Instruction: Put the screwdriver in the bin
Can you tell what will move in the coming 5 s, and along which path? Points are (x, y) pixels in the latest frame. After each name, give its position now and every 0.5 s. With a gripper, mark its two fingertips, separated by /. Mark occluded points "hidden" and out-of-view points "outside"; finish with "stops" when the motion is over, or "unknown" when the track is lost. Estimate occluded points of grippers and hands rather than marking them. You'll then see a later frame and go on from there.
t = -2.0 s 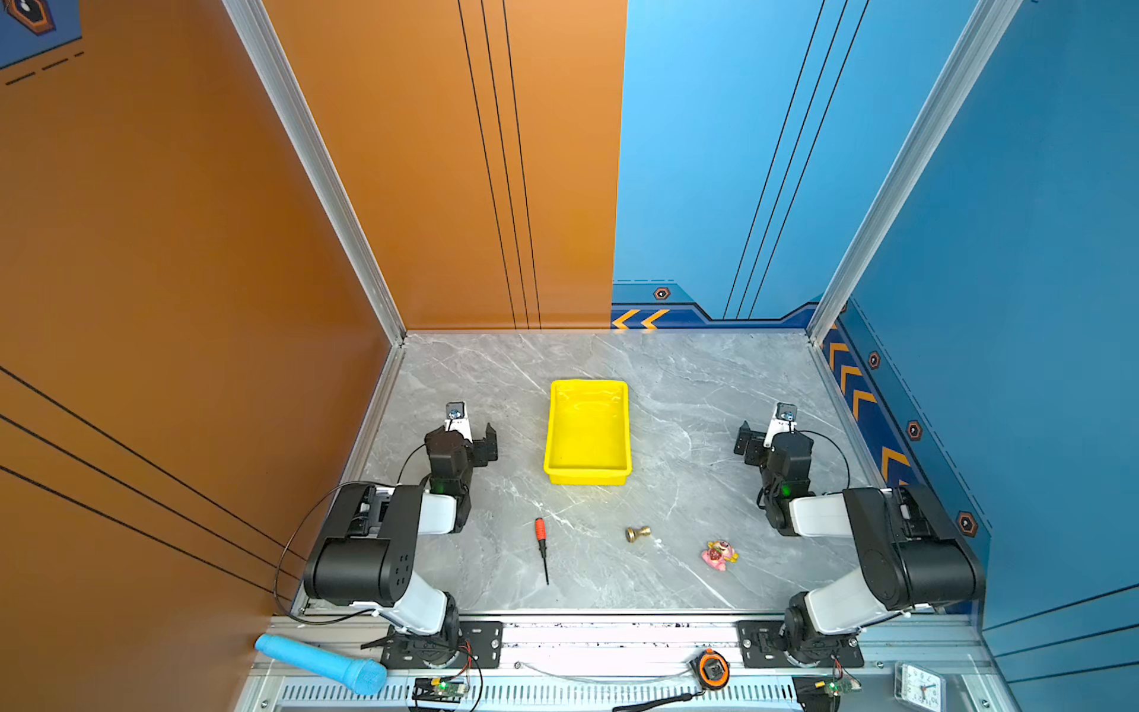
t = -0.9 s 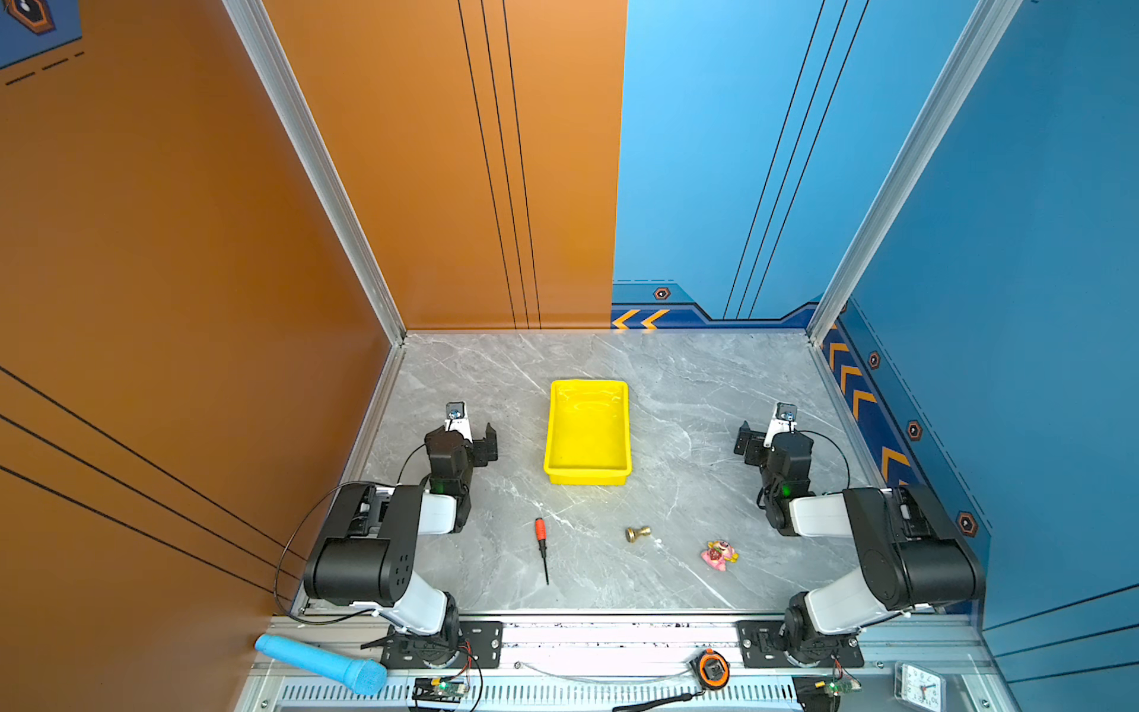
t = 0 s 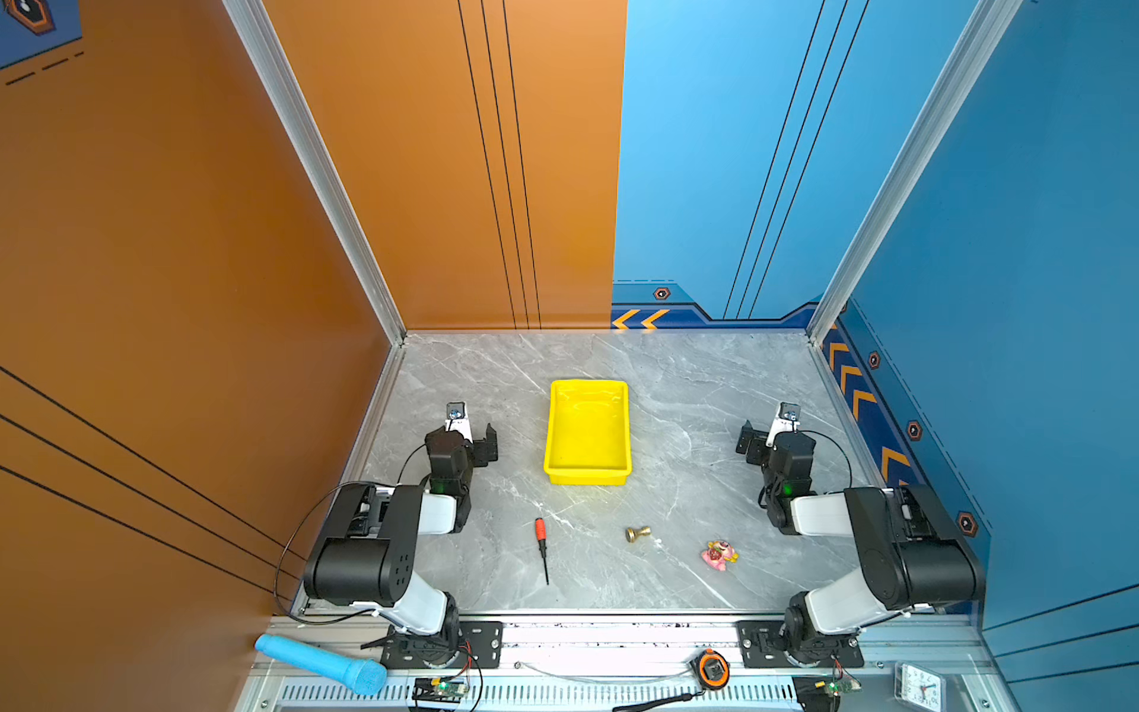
orange-handled screwdriver: (543, 546) (543, 546) (543, 546) (543, 546) (543, 546) (543, 546) (543, 546) (542, 546) (541, 544) (540, 526) (539, 481)
robot's left gripper: (446, 428)/(489, 426) (432, 414)/(478, 407) (465, 444)/(510, 431) (487, 500)/(535, 487) (493, 520)/(541, 508) (519, 527)/(556, 521) (526, 529)/(551, 526) (534, 528)/(548, 526) (537, 527)/(546, 526) (538, 504)/(547, 504) (534, 461)/(543, 460)
robot's right gripper: (748, 423)/(794, 432) (747, 399)/(795, 407) (709, 403)/(760, 411) (643, 478)/(680, 449) (638, 546)/(654, 494) (619, 567)/(634, 513) (614, 557)/(634, 506) (615, 554)/(636, 503) (617, 547)/(639, 496) (625, 528)/(650, 480) (629, 497)/(659, 456)

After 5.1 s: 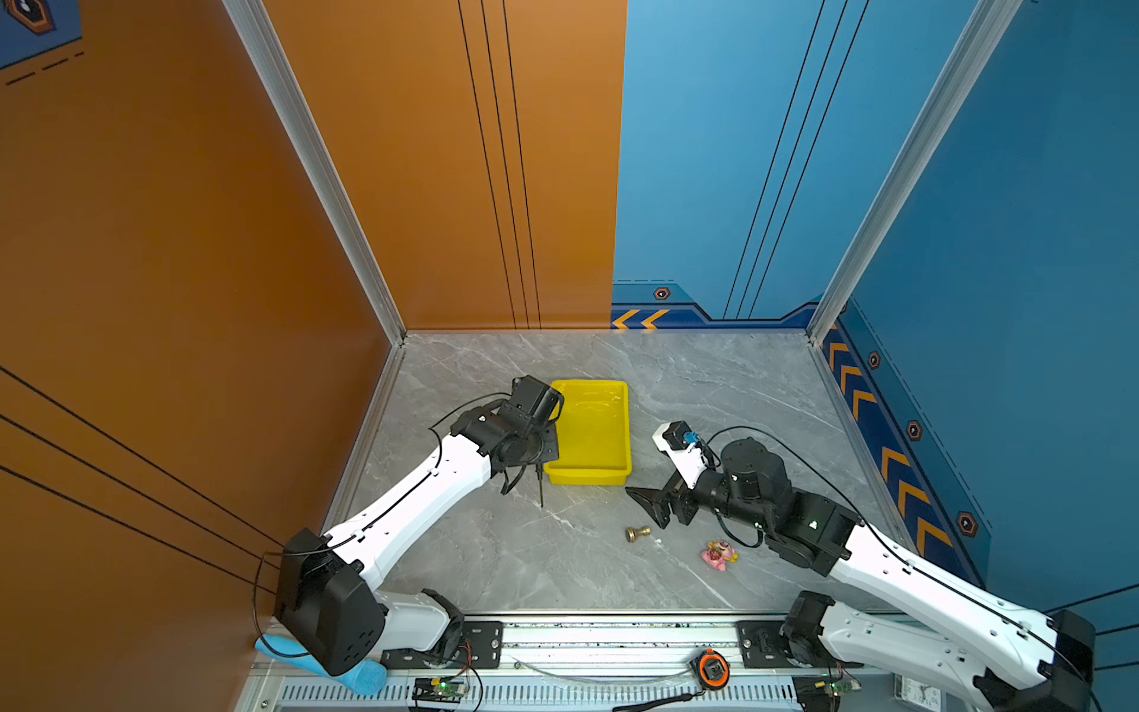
orange-handled screwdriver: (539, 472) (547, 439) (550, 428) (544, 422) (551, 413) (571, 414) (585, 427) (587, 434) stops
robot's left gripper: (535, 446)/(544, 445) (544, 413)/(553, 412) (547, 405)/(555, 405) (540, 402)/(548, 401) (546, 388)/(554, 387) (574, 392)/(582, 392) (583, 411)/(591, 410) (586, 419)/(593, 418) (587, 421)/(594, 421) (584, 422)/(598, 420) (574, 402)/(605, 400)
robot's right gripper: (627, 490)/(658, 450) (613, 465)/(646, 431) (604, 448)/(640, 418) (605, 442)/(642, 414) (608, 439)/(646, 412) (615, 433)/(653, 408) (628, 429)/(667, 408) (632, 432)/(671, 412) (637, 434)/(676, 414) (647, 428)/(688, 410) (656, 427)/(698, 408)

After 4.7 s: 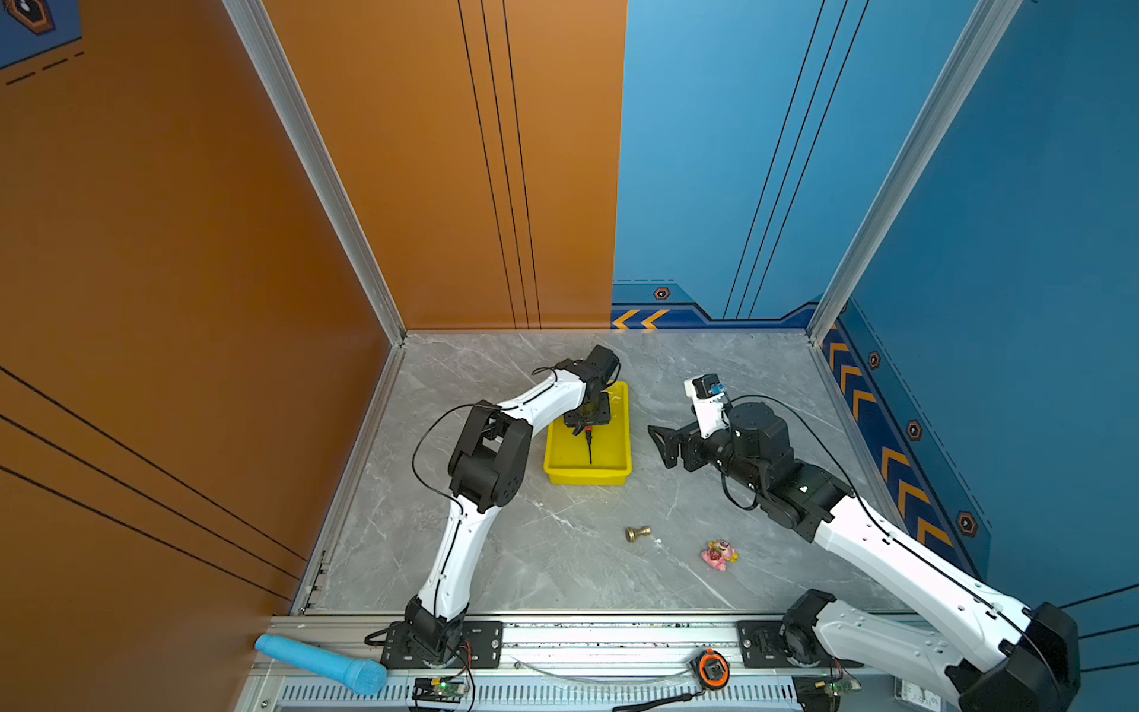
robot's left gripper: (580, 421)/(601, 419) (569, 393)/(609, 393) (539, 452)/(589, 455) (509, 458)/(558, 463) (461, 458)/(511, 455) (423, 467)/(474, 459) (416, 478)/(465, 471) (428, 470)/(475, 464) (437, 444)/(481, 440) (444, 428)/(487, 426) (446, 426)/(489, 424)
robot's right gripper: (650, 428)/(691, 410) (662, 429)/(704, 410) (687, 453)/(730, 434) (705, 452)/(753, 442) (726, 444)/(778, 444) (763, 442)/(815, 450) (768, 461)/(818, 470) (767, 456)/(816, 467) (759, 439)/(804, 450) (754, 428)/(799, 438) (746, 419)/(791, 428)

